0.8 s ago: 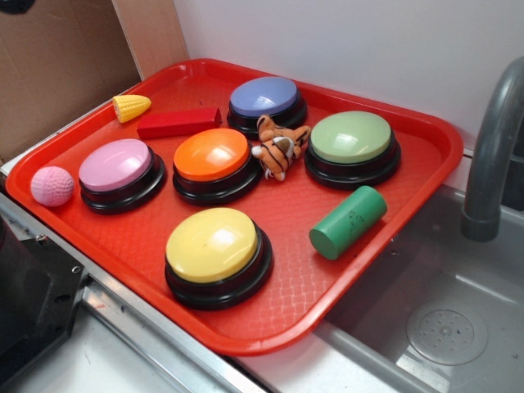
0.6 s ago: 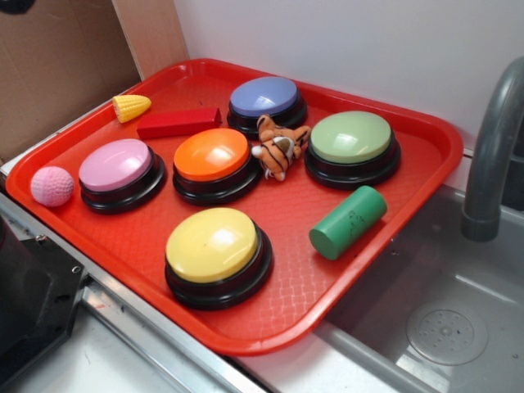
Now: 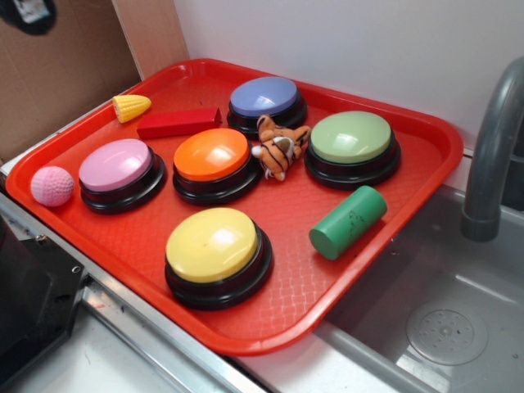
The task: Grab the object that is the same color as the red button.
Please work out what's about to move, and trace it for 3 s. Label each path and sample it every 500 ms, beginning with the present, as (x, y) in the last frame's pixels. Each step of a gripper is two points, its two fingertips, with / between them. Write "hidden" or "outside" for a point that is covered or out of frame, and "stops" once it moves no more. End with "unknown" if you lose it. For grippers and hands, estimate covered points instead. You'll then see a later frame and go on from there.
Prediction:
robot's right gripper: (12, 9)/(44, 23) (99, 21)/(111, 46) (155, 62)/(155, 87) (179, 94)/(175, 121) (196, 109)/(190, 138) (200, 116)/(194, 138) (172, 91)/(177, 109)

